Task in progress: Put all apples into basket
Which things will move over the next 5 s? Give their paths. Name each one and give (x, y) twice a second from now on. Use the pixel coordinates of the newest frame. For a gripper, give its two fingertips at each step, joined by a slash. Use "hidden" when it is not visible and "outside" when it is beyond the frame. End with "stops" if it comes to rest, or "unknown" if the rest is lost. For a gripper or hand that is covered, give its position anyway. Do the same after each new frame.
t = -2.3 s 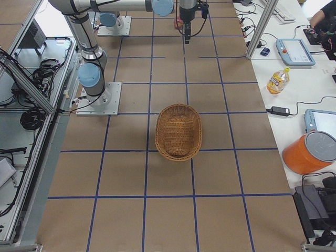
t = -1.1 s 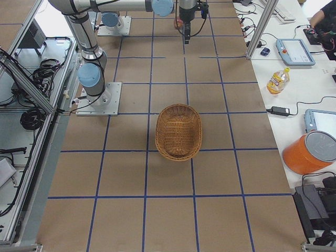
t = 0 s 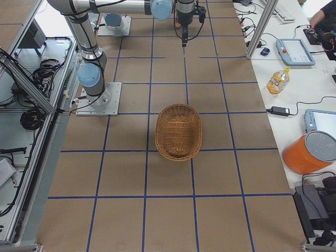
red-yellow apple: (179, 23) (179, 23) (181, 25) (188, 31) (190, 41) (188, 52) (188, 54) (188, 54) (188, 54) (189, 54) (192, 57)
robot's left gripper: (178, 14)/(177, 20) (177, 19)/(177, 25) (179, 19)/(180, 24) (187, 29)/(188, 33) (187, 45)/(189, 49) (188, 49)/(189, 54) (190, 42)/(192, 48) (186, 15)/(189, 22) (177, 0)/(178, 7) outside/(171, 3) outside/(170, 3)
robot's right gripper: (183, 35)/(184, 46) (183, 36)/(184, 46) (183, 36)/(184, 46) (183, 35)/(184, 46) (183, 35)/(184, 46) (184, 35)/(184, 46) (186, 36)/(186, 47) (194, 40)/(196, 51) (191, 43)/(193, 52) (189, 47)/(191, 56) (190, 49)/(191, 56)

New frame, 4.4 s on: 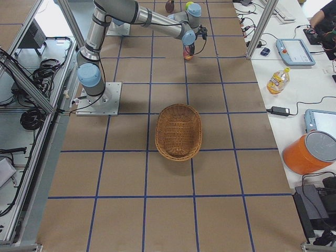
red-yellow apple: (188, 54) (192, 56) (195, 59) (192, 81) (187, 110) (182, 134) (182, 132) stops
dark red apple: (170, 7) (170, 7) (170, 7) (172, 7) (175, 6) (178, 9) (183, 27) (188, 45) (188, 49) (188, 51) (188, 53)
robot's left gripper: outside/(172, 4) outside/(170, 3) (170, 1)/(170, 6) (169, 5)/(169, 10) (170, 4)/(170, 8) (179, 7)/(179, 11) (186, 23)/(188, 28) (187, 43)/(189, 48) (188, 47)/(190, 53) (194, 22)/(197, 27) (188, 0)/(190, 6)
robot's right gripper: (189, 46)/(191, 55) (189, 49)/(191, 56) (196, 51)/(197, 58) (200, 73)/(202, 81) (189, 107)/(193, 116) (185, 130)/(189, 141) (184, 130)/(190, 145) (185, 108)/(193, 121) (190, 81)/(197, 92) (189, 62)/(193, 73) (191, 47)/(193, 56)

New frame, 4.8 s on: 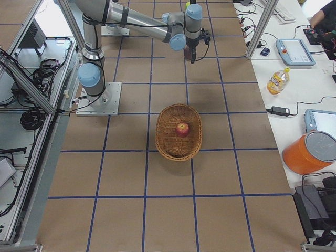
dark red apple: (188, 53) (188, 53) (188, 53) (189, 52) (190, 52) (190, 70) (190, 88) (187, 99) (185, 106) (182, 113) (182, 114)
green apple: (190, 7) hidden hidden hidden hidden hidden (196, 11) (194, 22) (192, 37) (189, 52) (189, 54)
robot's left gripper: (190, 4)/(192, 10) outside/(186, 5) (186, 4)/(187, 9) (189, 6)/(190, 11) (191, 5)/(191, 10) (192, 6)/(192, 10) (195, 7)/(196, 11) (193, 23)/(196, 28) (187, 41)/(190, 47) (187, 49)/(189, 56) (192, 37)/(194, 43)
robot's right gripper: (191, 51)/(193, 62) (190, 42)/(191, 51) (190, 44)/(191, 53) (190, 48)/(191, 56) (191, 49)/(192, 56) (198, 53)/(200, 61) (192, 80)/(196, 89) (182, 105)/(186, 116) (181, 105)/(185, 118) (185, 86)/(190, 98) (188, 63)/(192, 74)

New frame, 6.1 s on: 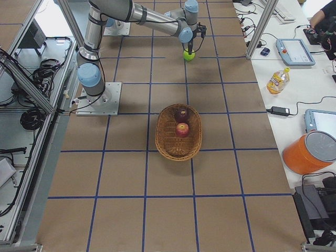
green apple: (189, 55) (189, 54) (189, 54) (195, 60) (202, 80) (196, 113) (192, 131) (189, 139) (187, 144) stops
robot's right gripper: (190, 45)/(190, 54) (190, 49)/(190, 58) (190, 52)/(191, 60) (197, 52)/(199, 59) (202, 75)/(208, 84) (197, 113)/(203, 124) (186, 131)/(192, 145) (183, 129)/(190, 143) (184, 98)/(192, 112) (182, 56)/(184, 69) (180, 35)/(180, 46)

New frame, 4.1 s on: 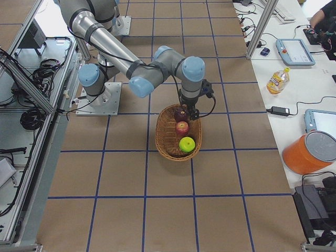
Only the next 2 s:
robot's right gripper: (184, 88)/(191, 102) (181, 49)/(183, 60) (180, 34)/(180, 45) (176, 30)/(176, 41) (180, 29)/(179, 40)

